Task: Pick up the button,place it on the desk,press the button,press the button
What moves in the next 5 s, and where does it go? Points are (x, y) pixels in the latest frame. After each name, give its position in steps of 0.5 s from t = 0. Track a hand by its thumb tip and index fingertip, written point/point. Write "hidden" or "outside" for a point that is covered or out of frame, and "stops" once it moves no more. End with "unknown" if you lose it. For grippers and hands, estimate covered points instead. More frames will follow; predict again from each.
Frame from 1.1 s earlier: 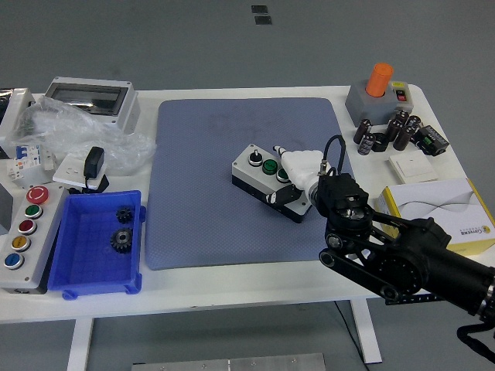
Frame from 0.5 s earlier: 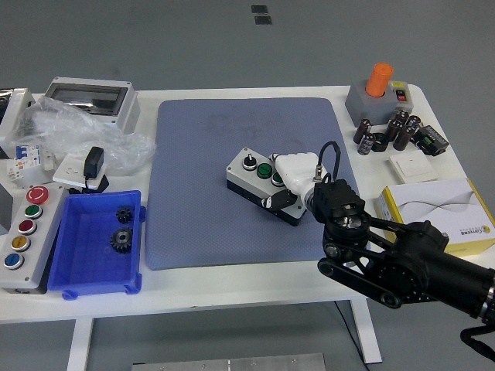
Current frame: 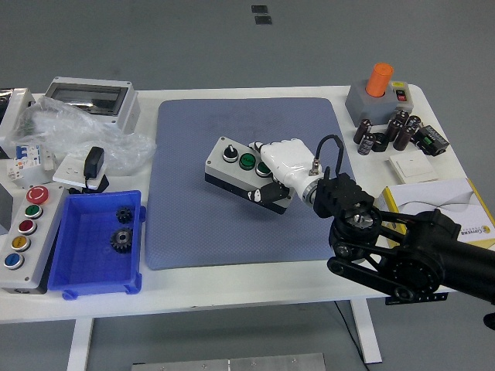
grey push-button control box: (250, 175) (227, 183) (234, 188) (241, 193) stops
white five-fingered robot hand: (250, 196)/(251, 145) (236, 207)/(218, 155) (242, 210)/(220, 163) (247, 214)/(228, 168) (251, 214)/(231, 169) (251, 214)/(230, 169) (253, 214)/(226, 164) (252, 206)/(231, 149) (280, 189)/(269, 128) (295, 217)/(273, 170) (298, 203)/(276, 175)

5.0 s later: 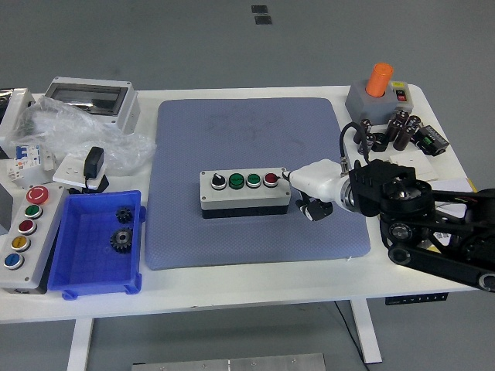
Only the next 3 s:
white five-fingered robot hand: (298, 203)/(276, 175) (298, 216)/(272, 180) (293, 202)/(263, 165) (298, 142)/(284, 94) (356, 102)/(351, 57) (426, 93)/(393, 75) (420, 103)/(377, 103)

